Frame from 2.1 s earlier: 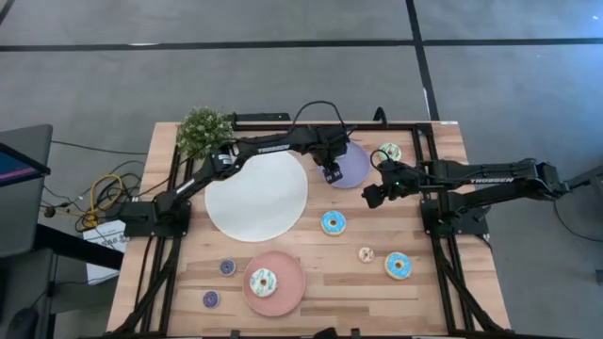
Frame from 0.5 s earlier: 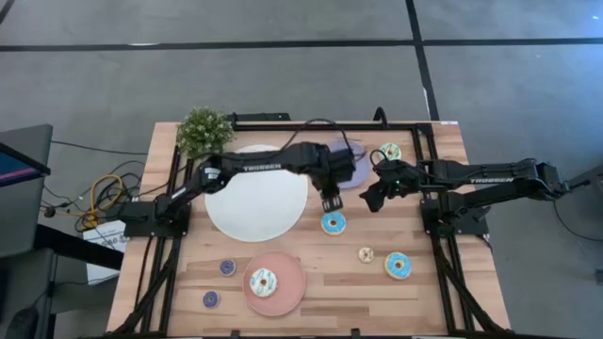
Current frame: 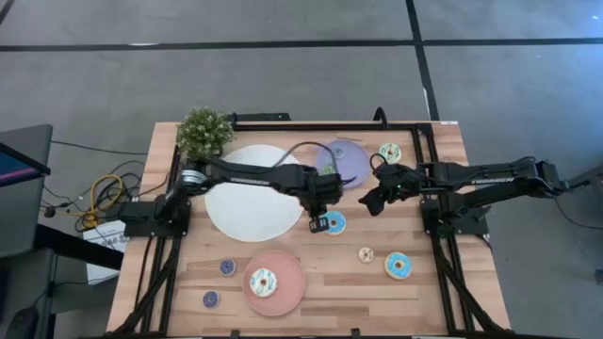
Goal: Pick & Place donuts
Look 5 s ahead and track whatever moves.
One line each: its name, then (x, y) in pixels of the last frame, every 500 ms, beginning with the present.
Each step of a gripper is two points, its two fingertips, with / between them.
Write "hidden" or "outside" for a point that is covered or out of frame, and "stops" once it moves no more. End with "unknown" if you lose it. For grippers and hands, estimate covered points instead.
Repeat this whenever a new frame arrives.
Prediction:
large blue donut: (333, 222) (333, 222) (333, 222) (333, 222) (333, 222) (333, 222) (333, 222) (333, 222) (333, 222) (326, 223) (313, 225)
robot's left gripper: (324, 210)/(324, 211) (282, 216)/(282, 216) (250, 216)/(250, 216) (248, 220)/(248, 220) (249, 215)/(249, 215) stops
robot's right gripper: (360, 201)/(368, 194) (350, 192)/(358, 186) (333, 207)/(345, 201) (334, 226)/(347, 217) (334, 224)/(345, 213) (335, 218)/(346, 207) (333, 220)/(343, 211) (333, 220)/(342, 211) (335, 218)/(340, 213) (333, 218)/(338, 213) (313, 224)/(317, 219)

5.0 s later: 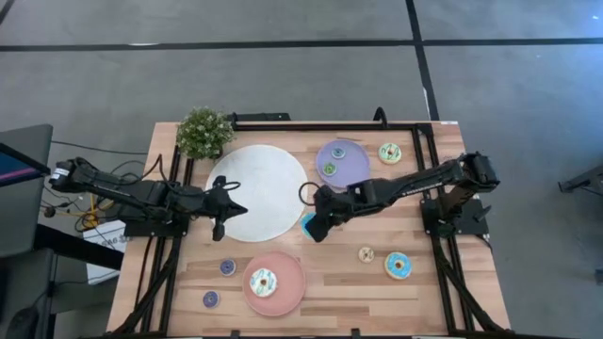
large blue donut: (313, 225) (300, 242) (287, 259) (282, 266) stops
robot's left gripper: (248, 211)/(248, 211) (237, 216)/(237, 216) (233, 219)/(233, 219) (232, 219)/(232, 219) (232, 219)/(232, 219) (232, 220)/(232, 220) (232, 221)/(232, 221) (232, 222)/(232, 222) stops
robot's right gripper: (313, 224)/(317, 219) (283, 248)/(289, 244) (286, 257)/(292, 254) (284, 264)/(290, 261) (283, 265)/(290, 261) (288, 260)/(295, 257) (285, 267)/(290, 264) (280, 267)/(289, 263) (279, 267)/(291, 262) (281, 258)/(290, 254) (291, 268)/(293, 265)

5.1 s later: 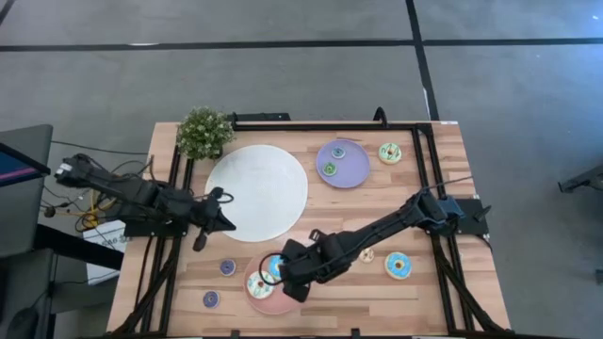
robot's left gripper: (237, 229)/(237, 229) (261, 235)/(261, 235) (243, 238)/(243, 238) (224, 240)/(229, 244) (223, 249)/(236, 259) (225, 263)/(238, 273) (221, 259)/(234, 269) stops
robot's right gripper: (298, 263)/(298, 262) (343, 247)/(343, 247) (380, 232)/(380, 232) stops

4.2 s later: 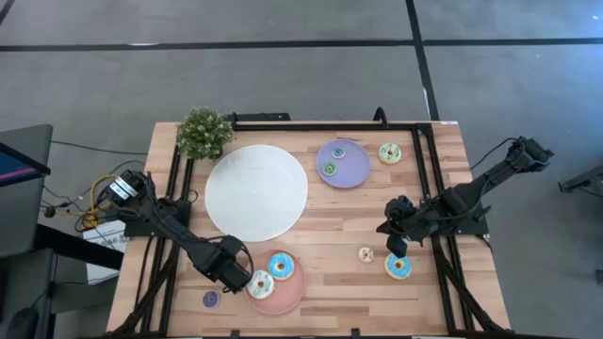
robot's left gripper: (218, 261)/(231, 271) (219, 262)/(230, 270) (219, 262)/(230, 270) (225, 236)/(236, 244) (289, 186)/(296, 198) (340, 151)/(343, 163) (352, 156)/(354, 168) (345, 157)/(348, 168) (343, 158)/(346, 170) stops
robot's right gripper: (377, 230)/(377, 230) (377, 230)/(377, 230) (377, 230)/(377, 229) (377, 230)/(377, 229) (376, 230)/(376, 230) (378, 220)/(378, 220) (376, 214)/(376, 214) (376, 212)/(376, 212) (377, 210)/(377, 210) (377, 210)/(377, 210) (377, 215)/(377, 215)

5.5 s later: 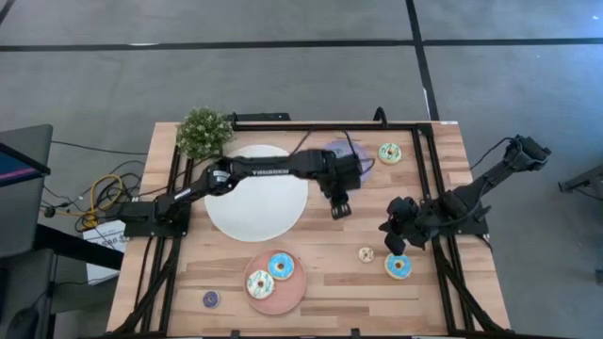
large blue donut: (398, 266) (398, 266) (398, 266) (398, 266) (398, 266) (398, 266) (398, 266) (398, 266) (398, 266) (396, 271) (369, 276)
robot's left gripper: (346, 205)/(346, 205) (338, 243)/(338, 243) (308, 249)/(308, 249) (257, 251)/(257, 252) (241, 250)/(241, 250) stops
robot's right gripper: (380, 227)/(380, 227) (378, 237)/(378, 237) (368, 248)/(368, 248) (378, 242)/(378, 242) (406, 253)/(412, 251) (403, 263)/(417, 260) (400, 266)/(414, 262) (398, 269)/(409, 267) (399, 270)/(408, 267) (398, 275)/(404, 271) (375, 283)/(379, 278)

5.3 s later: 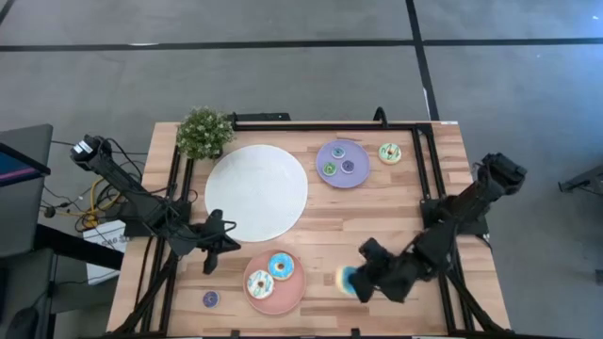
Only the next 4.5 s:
large blue donut: (349, 280) (322, 284) (295, 289) (284, 292) (284, 293) (284, 295) (283, 295) (283, 294) stops
robot's right gripper: (346, 278)/(350, 273) (289, 284)/(294, 278) (282, 294)/(287, 290) (288, 289)/(295, 285) (288, 292)/(299, 286) (287, 292)/(298, 285) (288, 292)/(298, 286) (286, 290)/(297, 284) (285, 286)/(295, 279) (284, 285)/(295, 278)

